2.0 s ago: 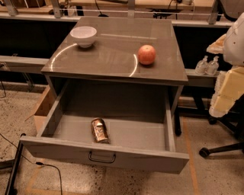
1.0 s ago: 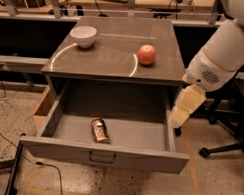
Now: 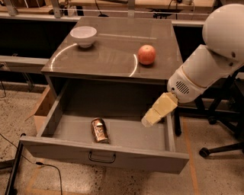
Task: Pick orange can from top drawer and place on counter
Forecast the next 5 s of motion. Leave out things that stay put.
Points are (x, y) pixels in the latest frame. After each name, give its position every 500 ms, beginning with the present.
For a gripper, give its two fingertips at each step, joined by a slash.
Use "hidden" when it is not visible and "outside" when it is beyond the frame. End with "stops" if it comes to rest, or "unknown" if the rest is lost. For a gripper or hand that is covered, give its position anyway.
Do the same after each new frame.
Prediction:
robot gripper with yellow fingers: (145, 123)/(171, 88) (132, 117)/(165, 94) (115, 109)/(156, 100) (103, 110)/(146, 107) (100, 110)/(143, 110) (95, 116)/(138, 112) (85, 123)/(128, 116) (82, 126)/(124, 118) (78, 129)/(120, 120) (82, 131)/(113, 124) (87, 132)/(106, 127)

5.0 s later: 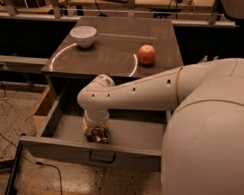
orange can: (100, 132) (101, 128) (102, 123) (105, 108) (104, 91) (110, 89) (112, 80) (118, 61) (118, 50) (114, 48) (112, 48)
robot gripper with yellow fingers: (87, 132)/(106, 127) (89, 125)/(109, 121) (91, 118)/(111, 115) (93, 101)/(110, 97) (91, 82)/(105, 77) (97, 80)/(111, 74) (98, 72)/(113, 67) (105, 52)/(120, 47) (106, 42)/(120, 38) (104, 41)/(119, 37) (102, 43)/(119, 37)

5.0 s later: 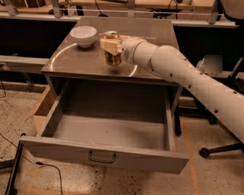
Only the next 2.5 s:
orange can: (112, 48) (112, 50) (111, 52) (111, 53) (112, 54) (113, 55)
robot gripper with yellow fingers: (102, 43)/(119, 37) (101, 45)/(118, 38) (100, 47)/(117, 39) (101, 50)/(121, 41) (105, 56)/(136, 43) (109, 61)/(150, 45)

